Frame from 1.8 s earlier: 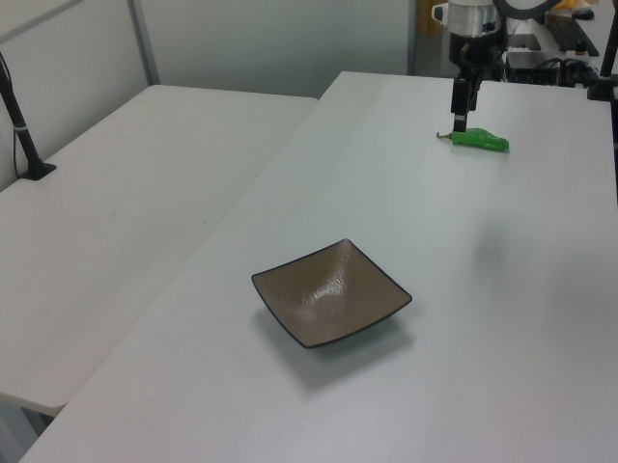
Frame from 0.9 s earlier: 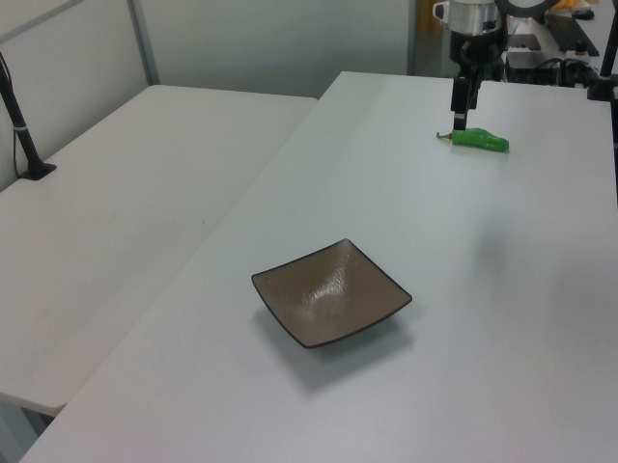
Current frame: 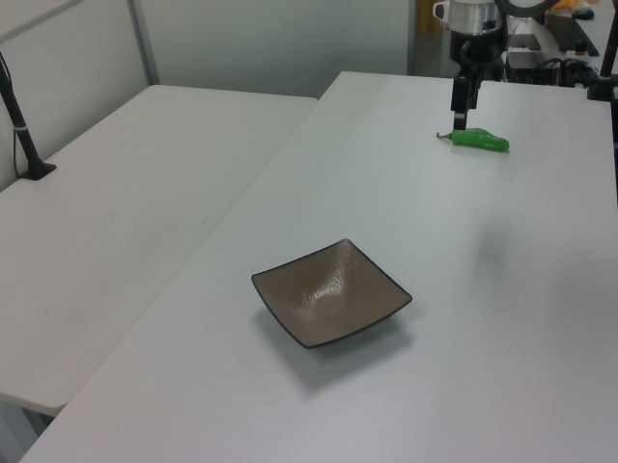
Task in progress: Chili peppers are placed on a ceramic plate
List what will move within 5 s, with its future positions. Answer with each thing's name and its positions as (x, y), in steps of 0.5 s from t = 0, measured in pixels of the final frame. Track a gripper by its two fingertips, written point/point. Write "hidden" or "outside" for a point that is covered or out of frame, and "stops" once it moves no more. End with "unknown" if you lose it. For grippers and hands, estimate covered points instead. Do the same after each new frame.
green chili pepper: (477, 139) (477, 139) (477, 139) (477, 139) (477, 139) (477, 139) (477, 139) (477, 139) (478, 137) (472, 134) (466, 131)
gripper: (470, 108)/(459, 127) (474, 97)/(462, 117) (481, 80)/(469, 101) (487, 79)/(476, 101) (483, 92)/(473, 115) (487, 107)/(478, 131) (490, 112)/(481, 136) (487, 119)/(479, 142) (483, 128)/(479, 139) (482, 128)/(478, 139) (471, 122)/(467, 133)

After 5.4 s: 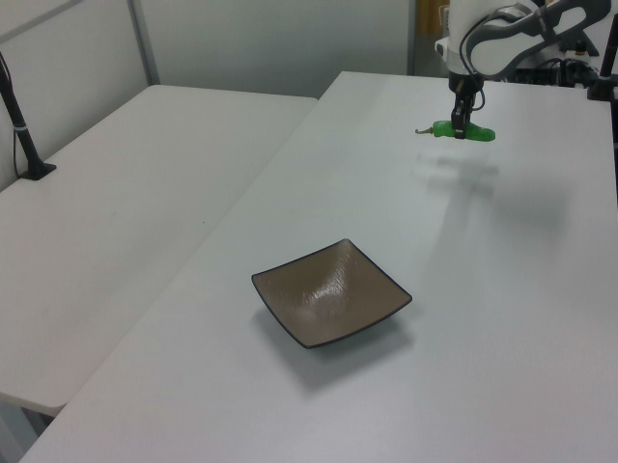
green chili pepper: (461, 131) (440, 143) (408, 157) (371, 183) (335, 231) (320, 274) (317, 290) stops
gripper: (466, 125)/(461, 135) (448, 140)/(442, 149) (413, 154)/(406, 161) (379, 180)/(369, 184) (338, 234)/(325, 237) (328, 270)/(311, 275) (332, 261)/(305, 268) (373, 240)/(360, 261) (421, 184)/(419, 212) (456, 121)/(447, 149) (468, 111)/(455, 133)

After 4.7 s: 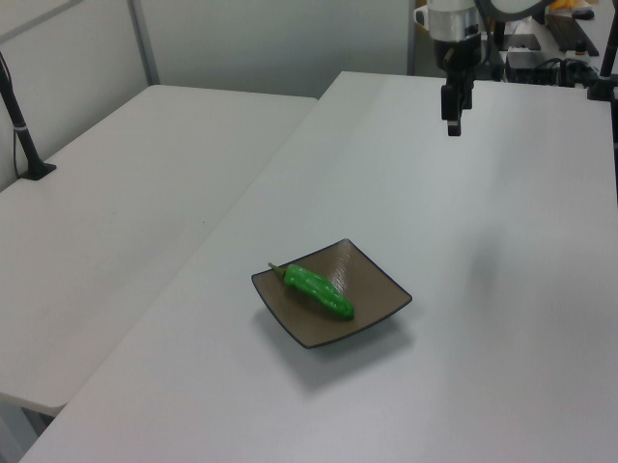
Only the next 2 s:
gripper: (465, 108)/(454, 133) (472, 119)/(460, 141) (475, 122)/(462, 144) (469, 122)/(456, 143) (470, 121)/(455, 141)

